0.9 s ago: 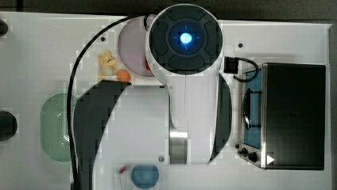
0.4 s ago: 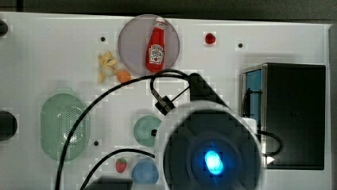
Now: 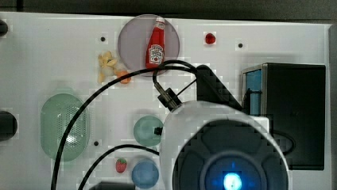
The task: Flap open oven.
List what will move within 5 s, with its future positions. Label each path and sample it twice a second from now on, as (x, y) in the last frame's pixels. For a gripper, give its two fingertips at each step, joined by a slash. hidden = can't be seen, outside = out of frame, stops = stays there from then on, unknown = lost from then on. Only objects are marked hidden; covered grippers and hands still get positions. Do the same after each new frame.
blue oven door with black handle: (252, 109) (252, 109) (252, 109) (252, 109) (252, 109) (252, 109) (252, 109) (252, 109) (249, 109) (238, 108) (227, 107)
gripper: (197, 132)/(175, 105) (194, 125)/(186, 115) (212, 125)/(204, 116) (234, 121)/(225, 116) (264, 115)/(254, 113) (269, 122)/(260, 120) (262, 116)/(253, 114) (260, 115)/(251, 114) (252, 110)/(244, 110) (227, 107)/(220, 108) (210, 108)/(204, 109)

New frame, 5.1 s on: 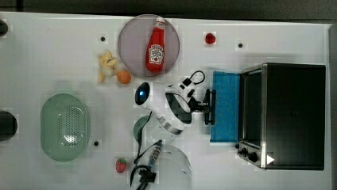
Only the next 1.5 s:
gripper: (209, 109)/(203, 109) (205, 108)/(200, 109) (204, 107)/(198, 107) (190, 89)/(184, 86)

